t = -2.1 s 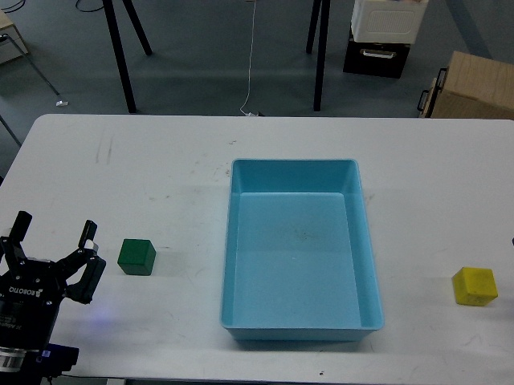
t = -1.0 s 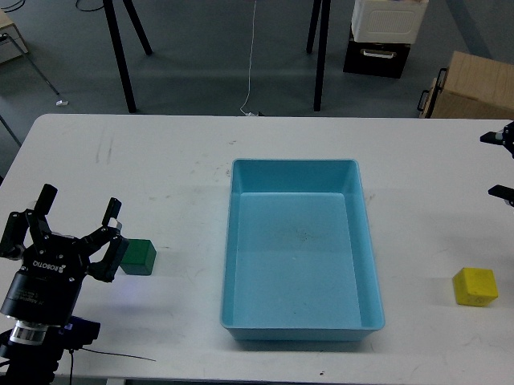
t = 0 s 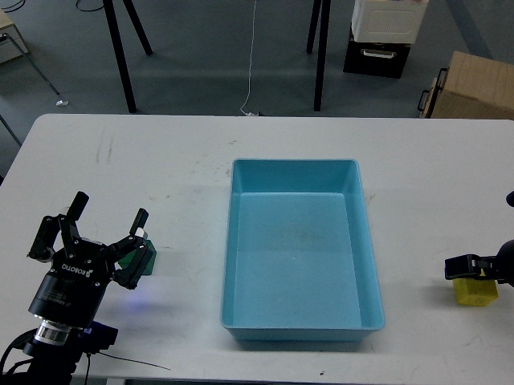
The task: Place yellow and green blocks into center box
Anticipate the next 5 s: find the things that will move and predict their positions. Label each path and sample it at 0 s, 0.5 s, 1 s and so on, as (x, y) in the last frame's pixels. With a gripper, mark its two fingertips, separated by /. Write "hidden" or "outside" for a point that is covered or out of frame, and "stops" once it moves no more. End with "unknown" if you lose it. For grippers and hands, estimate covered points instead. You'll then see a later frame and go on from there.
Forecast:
yellow block: (475, 286) (476, 287) (423, 230) (346, 181) (279, 253) (272, 255) stops
left gripper: (84, 194)/(143, 211) (83, 198)/(142, 214) (88, 199)/(147, 216) (93, 201)/(151, 217) (91, 201)/(149, 217) (91, 200)/(149, 217) (91, 196)/(150, 214) (93, 195)/(152, 213) (90, 198)/(150, 216) (68, 191)/(130, 208) (10, 158)/(61, 169)
right gripper: (448, 274)/(449, 263) (460, 288)/(460, 277) (409, 234)/(411, 223) (335, 188)/(339, 177) (267, 266)/(273, 253) (248, 245)/(252, 237) (312, 96)/(296, 49) (429, 32)/(437, 2) outside outside outside

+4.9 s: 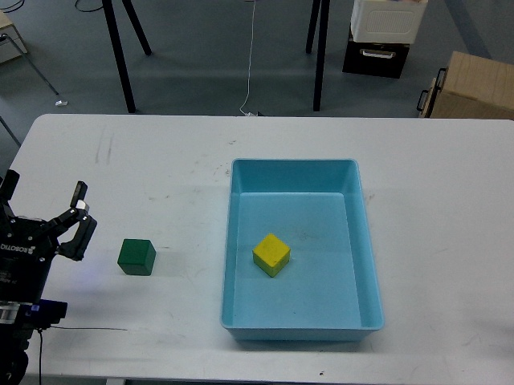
green block: (137, 257) (137, 257) (137, 257) (137, 257) (137, 257) (137, 257) (137, 245) (211, 171) (279, 226) (288, 270) (312, 293)
left gripper: (14, 172)/(82, 183) (17, 80)/(29, 95) (89, 34)/(117, 57) (199, 137)/(212, 153) (155, 241)/(158, 249) (149, 248)/(151, 257) (147, 235)/(150, 246) (219, 159)/(218, 173) (299, 228)/(290, 235) (315, 235)/(299, 247) (359, 136)/(322, 172)

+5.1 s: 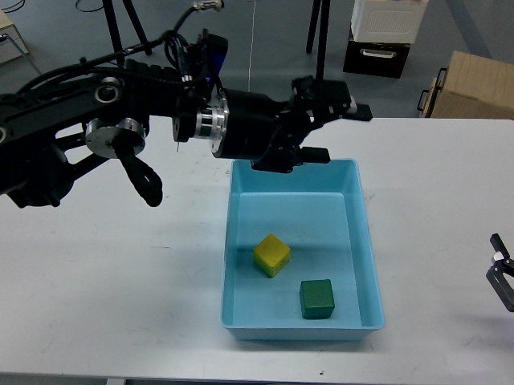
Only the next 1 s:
left gripper: (369, 113)/(328, 156) (69, 0)/(122, 12) (0, 147)/(53, 154)
right gripper: (495, 236)/(512, 226) (492, 207)/(512, 198) (470, 180)/(512, 171)

